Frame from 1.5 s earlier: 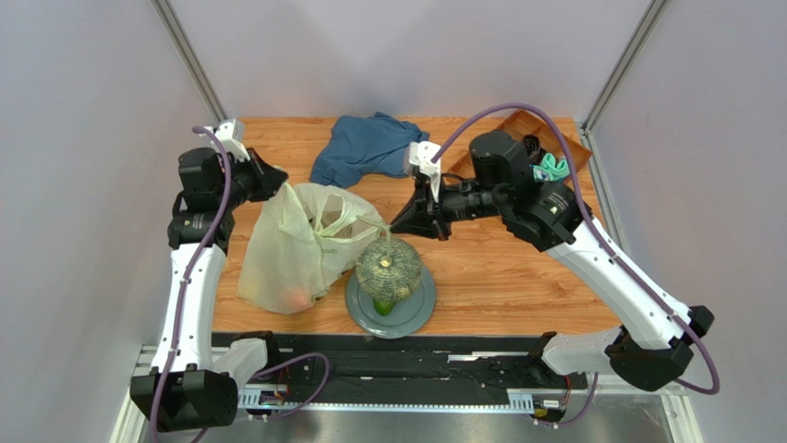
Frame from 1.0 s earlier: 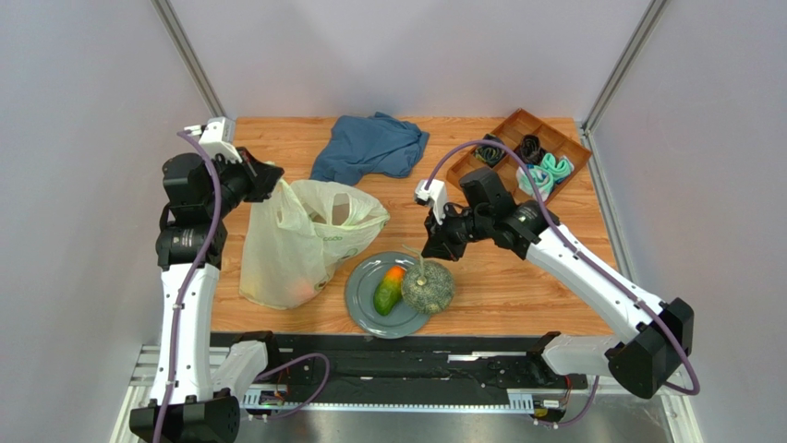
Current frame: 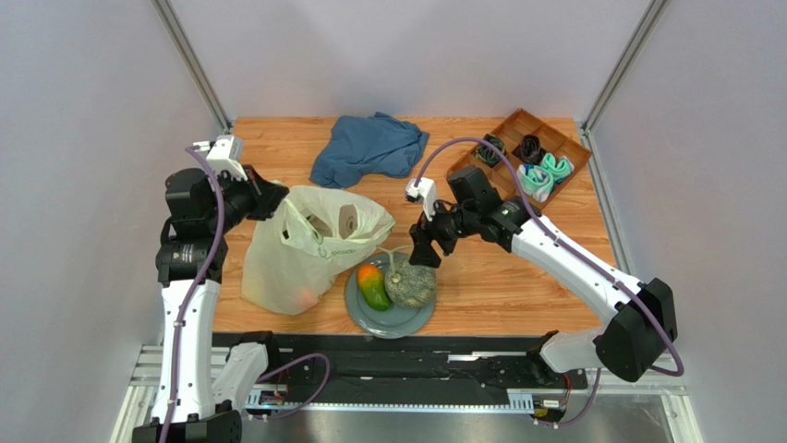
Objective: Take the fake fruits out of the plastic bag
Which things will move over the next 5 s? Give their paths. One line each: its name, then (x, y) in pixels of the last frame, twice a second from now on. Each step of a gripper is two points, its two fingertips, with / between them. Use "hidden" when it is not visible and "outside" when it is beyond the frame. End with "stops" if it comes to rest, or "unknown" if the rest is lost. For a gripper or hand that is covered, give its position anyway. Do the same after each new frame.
pale green plastic bag: (309, 247) (311, 241) (313, 235) (367, 176) (392, 199) (398, 205) (398, 205) (398, 207) (390, 222) (384, 226) (381, 225)
green netted melon: (411, 283) (406, 290) (401, 296) stops
orange fruit: (303, 296) (305, 293) (308, 290) (362, 228) (388, 228) (395, 228) (396, 228) (395, 228) (388, 232) (382, 236) (380, 237)
robot's left gripper: (286, 188)/(286, 188) (292, 201)/(292, 201) (298, 190)/(298, 190) (323, 119)/(323, 119) (343, 214)/(343, 214) (343, 214)/(343, 214) (345, 215)/(345, 215) (350, 219)/(350, 219) (338, 258)/(338, 258) (334, 277)/(334, 277) (335, 280)/(335, 280)
robot's right gripper: (410, 262)/(420, 240) (372, 206)/(389, 179) (370, 193)/(370, 193) (423, 120)/(423, 120) (446, 214)/(465, 197) (407, 198)/(409, 187) (412, 202)/(413, 183) (401, 227)/(411, 205) (386, 241)/(412, 227) (372, 246)/(401, 232) (373, 248)/(395, 235)

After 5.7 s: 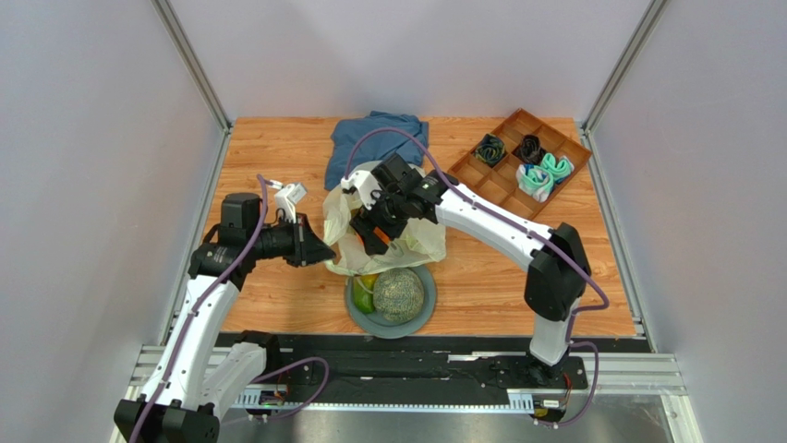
pale green plastic bag: (384, 225) (372, 197) (370, 196) (367, 196) (367, 197) (373, 199) (370, 203) (367, 206) (373, 206) (374, 200) (382, 155)
orange fruit: (380, 236) (440, 266) (445, 259) (427, 264) (417, 275) stops
dark purple grapes: hidden (384, 198) (382, 196) (378, 195) (374, 194) (373, 195) (371, 195) (368, 195) (368, 199) (369, 200) hidden
robot's left gripper: (335, 253)/(335, 253) (334, 143)/(334, 143) (333, 145)/(333, 145) (332, 155)/(332, 155) (333, 159)/(333, 159) (335, 171)/(335, 171) (333, 192)/(333, 192) (322, 196)/(322, 196) (326, 205)/(326, 205) (326, 198)/(326, 198) (334, 78)/(334, 78)
robot's right gripper: (369, 252)/(384, 229) (432, 285)/(439, 257) (441, 279)/(446, 253) (429, 284)/(427, 258) (424, 296)/(418, 265) (443, 262)/(445, 227) (386, 229)/(399, 199) (397, 213)/(417, 186) (390, 212)/(409, 182) (410, 205)/(413, 198) (435, 85)/(435, 85)

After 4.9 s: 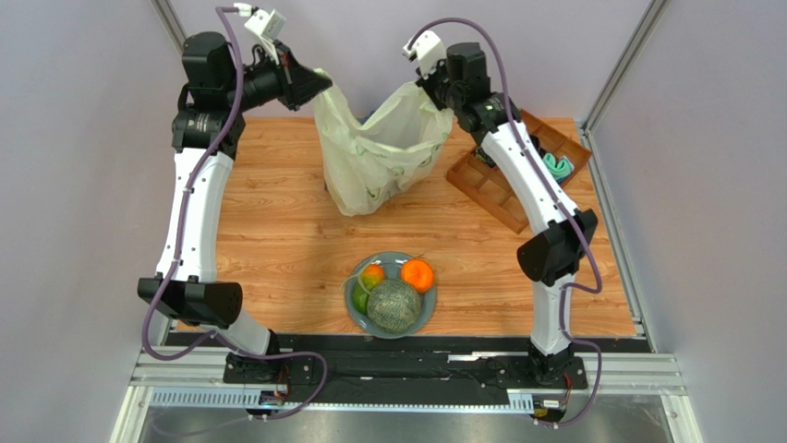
pale green plastic bag: (379, 150) (402, 198) (409, 229) (406, 225) (404, 214) (406, 207) stops
orange fruit: (417, 275) (417, 275) (417, 275) (417, 275) (417, 275) (417, 275) (417, 275) (414, 274) (405, 272) stops
yellow lemon: hidden hidden (432, 220) hidden (429, 212) (425, 206) hidden (453, 287) (434, 296) hidden (429, 296)
robot's left gripper: (332, 81)/(332, 81) (371, 219)/(371, 219) (368, 208)/(368, 208) (364, 206)/(364, 206) (366, 210)/(366, 210) (369, 212)/(369, 212) (370, 209)/(370, 209) (364, 203)/(364, 203) (359, 202)/(359, 202) (357, 206)/(357, 206) (358, 208)/(358, 208)
robot's right gripper: (432, 85)/(432, 85) (472, 230)/(481, 221) (424, 211)/(427, 202) (428, 236)/(432, 221) (425, 221)/(438, 197) (423, 212)/(432, 199) (421, 200)/(429, 181) (452, 300)/(451, 279) (430, 308)/(427, 289) (421, 315)/(419, 285) (434, 293)/(434, 259)

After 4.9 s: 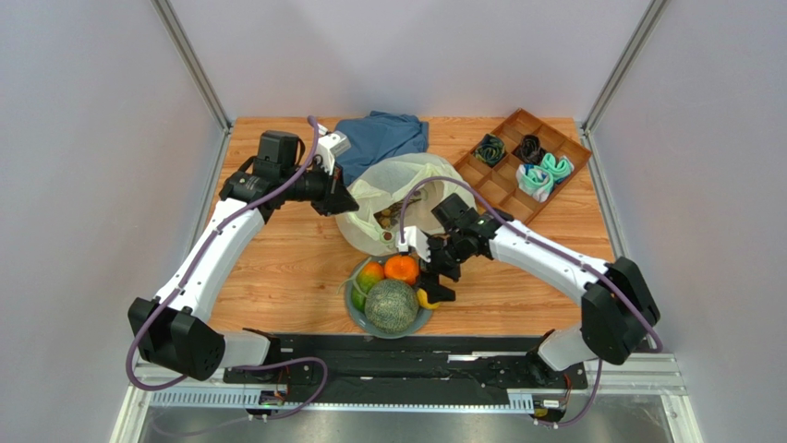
robot's left gripper: (358, 206)/(358, 206) (357, 211)/(357, 211) (356, 213)/(356, 213) (351, 212)/(351, 212) (349, 217)/(349, 217) (340, 226)/(340, 226) (335, 228)/(335, 228) (335, 219)/(335, 219) (337, 210)/(337, 210) (340, 216)/(340, 216) (343, 220)/(343, 220)
robot's right gripper: (429, 302)/(429, 269) (439, 267)/(442, 244) (451, 298)/(451, 297) (436, 295)/(436, 294) (436, 242)/(437, 232) (427, 248)/(430, 244) (405, 211)/(415, 196) (423, 218)/(425, 202) (425, 213)/(426, 193) (416, 214)/(413, 194) (415, 213)/(415, 212)

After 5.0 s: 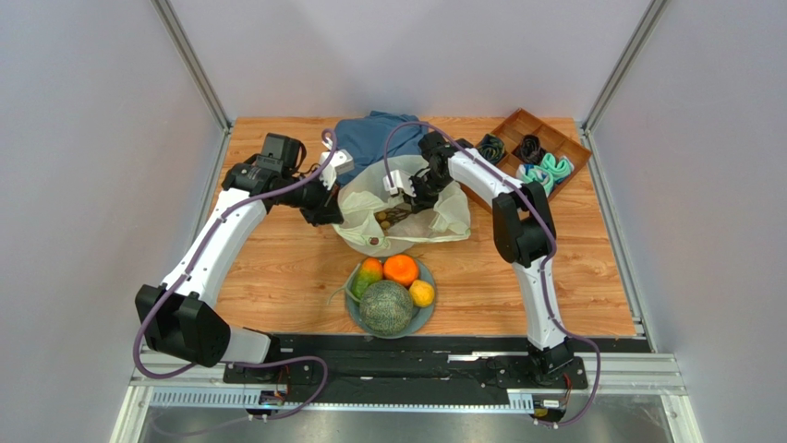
pale green plastic bag: (398, 206) (400, 206) (398, 205) (397, 204) (396, 203) (396, 202) (397, 203) (396, 205) (388, 183) (399, 163) (413, 196)
brown longan bunch: (393, 217) (394, 221) (391, 226) (388, 230) (376, 258) (378, 270) stops
dark purple grapes: hidden hidden hidden hidden hidden hidden hidden hidden (395, 177) (411, 193) (409, 205)
robot's left gripper: (343, 220)/(343, 220) (343, 217)/(343, 217) (342, 189)/(342, 189) (347, 177)/(347, 177) (345, 173)/(345, 173) (344, 178)/(344, 178) (343, 185)/(343, 185) (341, 196)/(341, 196) (334, 147)/(334, 147) (343, 99)/(343, 99) (356, 221)/(356, 221)
robot's right gripper: (415, 213)/(415, 212) (422, 201)/(422, 201) (441, 193)/(441, 193) (439, 199)/(439, 199) (408, 241)/(408, 241) (414, 275)/(415, 268) (427, 216)/(439, 186) (428, 207)/(445, 180) (434, 130)/(434, 130) (462, 75)/(462, 75) (446, 229)/(470, 205)

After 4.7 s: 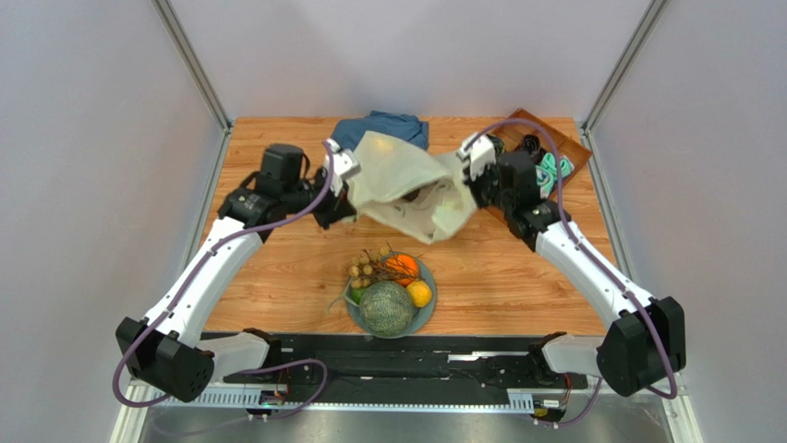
pale green plastic bag: (409, 187) (415, 205) (412, 205) (409, 203) stops
yellow bell pepper: hidden hidden hidden (390, 205) (390, 204) (390, 205) (391, 203) (393, 201) (401, 197) (409, 193) (408, 204)
dark purple grapes: (411, 193) (407, 215) hidden hidden (414, 197) (414, 198) hidden hidden hidden (395, 183) hidden
robot's left gripper: (355, 210)/(355, 210) (355, 189)/(355, 189) (357, 190)/(357, 190) (366, 195)/(366, 195) (374, 189)/(374, 189) (380, 176)/(380, 176) (382, 174)/(382, 174) (383, 192)/(383, 192) (384, 194)/(384, 194) (384, 181)/(384, 181) (390, 157)/(390, 157)
robot's right gripper: (466, 184)/(468, 182) (421, 208)/(440, 177) (404, 233)/(408, 226) (406, 197)/(420, 183) (417, 180)/(438, 168) (391, 198)/(410, 195) (378, 193)/(406, 203) (381, 199)/(408, 210) (392, 206)/(401, 210) (406, 198)/(417, 202) (428, 236)/(435, 229)

